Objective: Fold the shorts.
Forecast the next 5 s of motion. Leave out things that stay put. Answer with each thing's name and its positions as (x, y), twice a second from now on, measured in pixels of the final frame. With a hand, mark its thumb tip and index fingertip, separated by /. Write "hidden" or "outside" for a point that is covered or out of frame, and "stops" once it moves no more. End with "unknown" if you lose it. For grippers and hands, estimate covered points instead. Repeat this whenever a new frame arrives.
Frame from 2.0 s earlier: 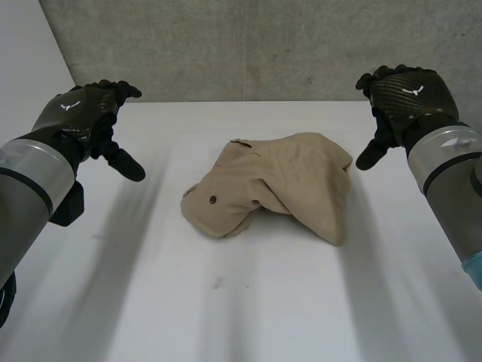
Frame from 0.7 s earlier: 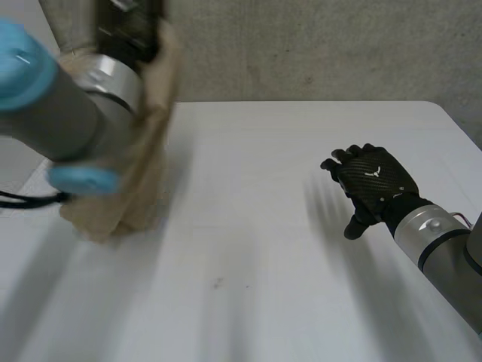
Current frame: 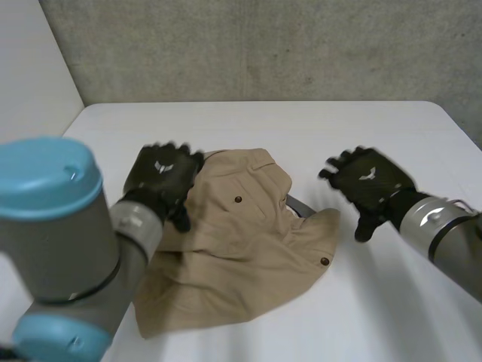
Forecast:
khaki shorts: (227, 245) (214, 236) (218, 175) (236, 208) (246, 248) (247, 255) (247, 255) (245, 237) (222, 181) (222, 187) (223, 193)
left robot hand: (185, 229)/(202, 157) (174, 315)/(196, 255) (107, 142)/(117, 109) (135, 112)/(138, 84) (158, 183)/(165, 125) (176, 234)/(187, 187) (179, 234)/(188, 203) (165, 187)/(173, 167) (133, 101)/(138, 74) (144, 181)/(154, 142) (155, 262)/(169, 210)
right robot hand: (361, 238)/(320, 175) (331, 241)/(304, 213) (358, 130)/(336, 95) (349, 121)/(328, 83) (340, 175)/(315, 123) (318, 201)/(296, 160) (316, 184)/(302, 164) (331, 141)/(322, 126) (350, 103)/(341, 84) (340, 163)/(322, 133) (330, 223)/(304, 183)

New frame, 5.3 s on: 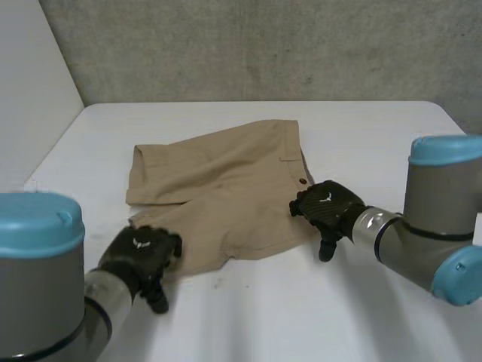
khaki shorts: (224, 197) (224, 199) (225, 200) (226, 202) (226, 202) (231, 202) (239, 187) (246, 172) (254, 157) (259, 254) (255, 260)
left robot hand: (162, 310)/(178, 251) (161, 308)/(177, 251) (159, 307)/(176, 251) (158, 305)/(175, 251) (151, 280)/(163, 248) (140, 278)/(157, 236) (142, 247)/(156, 207) (145, 216)/(156, 177) (147, 185)/(155, 148) (136, 341)/(160, 299) (178, 235)/(199, 195)
right robot hand: (325, 259)/(293, 213) (328, 251)/(302, 213) (332, 243)/(311, 214) (336, 235)/(319, 215) (336, 235)/(321, 216) (341, 237)/(325, 219) (339, 215)/(323, 194) (337, 194)/(320, 168) (335, 172)/(317, 143) (374, 297)/(341, 280) (362, 299)/(332, 275)

